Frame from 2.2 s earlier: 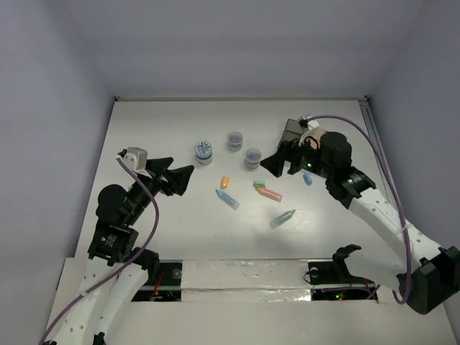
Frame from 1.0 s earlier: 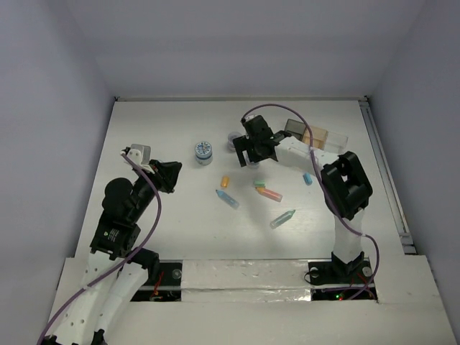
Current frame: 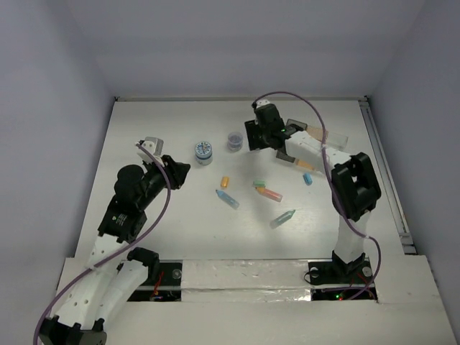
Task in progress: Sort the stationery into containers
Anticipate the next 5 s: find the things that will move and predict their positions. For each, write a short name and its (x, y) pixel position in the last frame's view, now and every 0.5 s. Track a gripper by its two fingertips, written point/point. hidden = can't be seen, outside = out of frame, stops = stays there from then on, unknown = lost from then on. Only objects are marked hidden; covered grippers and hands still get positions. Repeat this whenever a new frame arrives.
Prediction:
clear jar of paper clips: (259, 142) (295, 124) (294, 129) (294, 133) (294, 134) (294, 134) (294, 134) (294, 134) hidden hidden (295, 134)
clear jar of paper clips: (235, 141) (235, 141) (235, 141) (235, 141) (235, 141) (236, 140) (239, 136) hidden hidden hidden (288, 147)
left gripper: (188, 164)/(190, 167) (181, 151)/(202, 167) (200, 145)/(219, 156) (220, 141)/(237, 145) (229, 141)/(246, 142) (229, 143)/(246, 146) (247, 139)/(263, 142) (282, 141)/(298, 144) (280, 145)/(298, 149) (264, 143)/(284, 146) (213, 131)/(231, 144)
right gripper: (251, 149)/(265, 147) (285, 127)/(302, 129) (285, 131)/(302, 133) (286, 133)/(303, 136) (289, 131)/(305, 137) (291, 125)/(308, 140) (297, 123)/(314, 140) (310, 119)/(324, 141) (311, 118)/(326, 141) (310, 119)/(321, 140) (277, 132)/(286, 146)

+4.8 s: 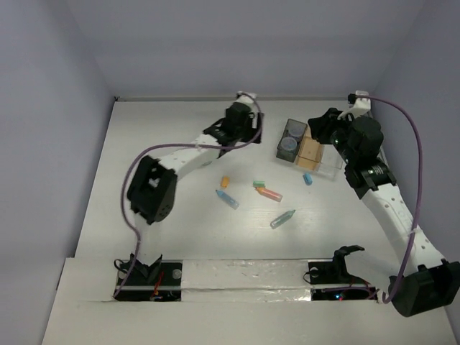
blue jar with patterned lid: (203, 152) (203, 152) (203, 152) (203, 152) (247, 142) (318, 129) (314, 140) (314, 143) (315, 142) (315, 142) hidden
blue jar with patterned lid: hidden (157, 171) hidden hidden (159, 171) hidden (240, 150) (268, 147) hidden hidden hidden
left gripper: (241, 140)/(259, 142) (171, 118)/(189, 146) (156, 145)/(177, 160) (150, 171)/(171, 172) (155, 171)/(172, 173) (180, 165)/(196, 165) (231, 154)/(248, 156) (262, 151)/(279, 154) (290, 147)/(306, 150) (301, 149)/(317, 152) (301, 152)/(317, 155)
right gripper: (308, 121)/(315, 138) (229, 148)/(242, 157) (214, 155)/(226, 158) (202, 161)/(215, 156) (241, 151)/(255, 148) (308, 133)/(325, 136) (305, 139)/(323, 143) (304, 131)/(323, 137) (330, 139)/(338, 144) (338, 145)/(343, 151) (329, 135)/(331, 148)

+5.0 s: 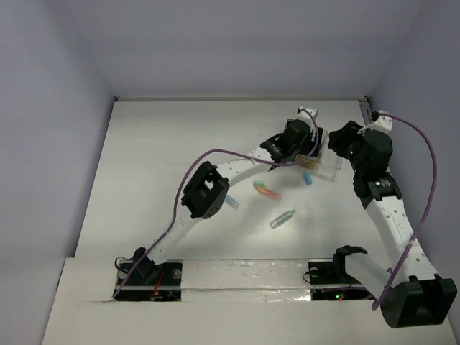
orange highlighter: (270, 193) (270, 193) (270, 193) (268, 192) (265, 190) (262, 187) (240, 182) (231, 181) (229, 182) (223, 183) (206, 183)
left gripper: (302, 152)/(318, 155) (293, 142)/(312, 146) (246, 164)/(255, 167) (219, 177)/(226, 180) (213, 180)/(228, 188) (208, 184)/(230, 196) (215, 184)/(238, 200) (221, 182)/(242, 197) (227, 189)/(238, 191) (222, 190)/(231, 192) (205, 190)/(214, 191)
right gripper: (329, 135)/(331, 148) (326, 139)/(329, 153) (287, 177)/(298, 180) (265, 196)/(279, 192) (261, 190)/(272, 188) (258, 184)/(266, 184) (234, 175)/(242, 181) (224, 175)/(233, 181) (222, 177)/(232, 183) (220, 180)/(235, 189) (222, 182)/(236, 184)

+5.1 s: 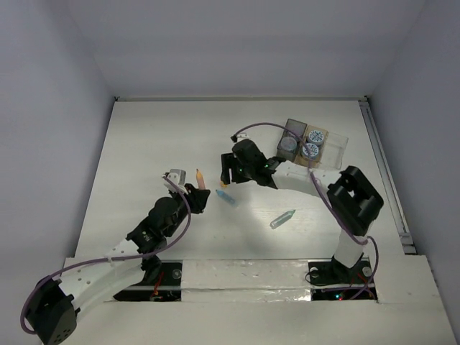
orange highlighter: (201, 183) (211, 188) (213, 189) (217, 191) (220, 187) (223, 183) stops
orange highlighter cap: (225, 182) (225, 182) (225, 182) hidden hidden (218, 162) (219, 161) (221, 161) (222, 166) (225, 165) (225, 168)
left gripper: (201, 190)/(210, 191) (209, 196)/(218, 198) (211, 196)/(220, 198) (215, 198)/(224, 200) (218, 194)/(227, 197) (220, 191)/(230, 193) stops
right gripper: (223, 183)/(236, 183) (221, 186)/(231, 185) (224, 181)/(231, 182) (230, 159)/(235, 169) (223, 160)/(228, 167) (216, 160)/(221, 166) (215, 160)/(221, 165) (217, 160)/(223, 165) (219, 165)/(224, 169) (221, 164)/(226, 168) (221, 167)/(227, 171)

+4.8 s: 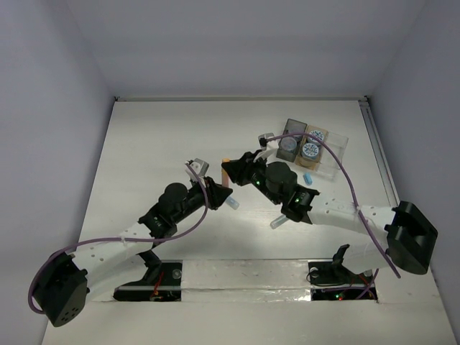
orange highlighter: (225, 178) (225, 183) (228, 182) (223, 167) (214, 144) (205, 122) (218, 160) (231, 181) (238, 183) (243, 172) (305, 144)
orange highlighter cap: (226, 165) (225, 171) (229, 170) (222, 156) (209, 134) (196, 111) (212, 149) (226, 170) (234, 172) (243, 155) (303, 128)
left gripper: (223, 187)/(233, 190) (223, 191)/(232, 195) (225, 190)/(234, 194) (222, 174)/(231, 178) (216, 151)/(226, 153) (210, 128)/(220, 127) (221, 167)/(230, 168) (232, 189)/(242, 193) (238, 191)/(247, 196) (239, 186)/(249, 200) (229, 190)/(242, 203)
right gripper: (221, 165)/(227, 168) (221, 170)/(227, 173) (225, 169)/(231, 173) (228, 182)/(235, 187) (233, 205)/(240, 211) (237, 228)/(246, 236) (251, 180)/(267, 199) (246, 168)/(236, 184) (236, 171)/(231, 185) (243, 162)/(238, 166) (306, 135)/(304, 138)

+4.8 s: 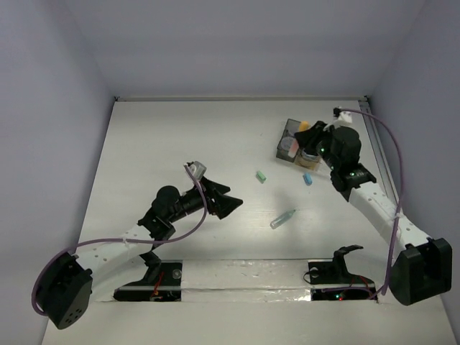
orange highlighter: (296, 143) (319, 146) (338, 153) (337, 159) stops
orange highlighter cap: (303, 128) hidden hidden (339, 152) stops
blue highlighter: hidden hidden (228, 199) (228, 199) (228, 199) (228, 199) (227, 196) (220, 190) stops
left gripper: (230, 188)/(243, 202) (228, 191)/(241, 205) (227, 195)/(240, 208) (209, 193)/(227, 204) (188, 190)/(212, 197) (182, 191)/(208, 199) (189, 192)/(214, 203) (199, 191)/(224, 204) (204, 192)/(224, 202) (212, 199)/(223, 202) (215, 200)/(225, 203)
right gripper: (299, 133)/(295, 136) (316, 138)/(319, 142) (327, 142)/(340, 147) (281, 164)/(295, 165) (230, 189)/(245, 186) (220, 200)/(231, 195) (222, 194)/(229, 193) (215, 186)/(223, 190) (209, 187)/(218, 192) (229, 178)/(238, 186) (279, 165)/(290, 175)

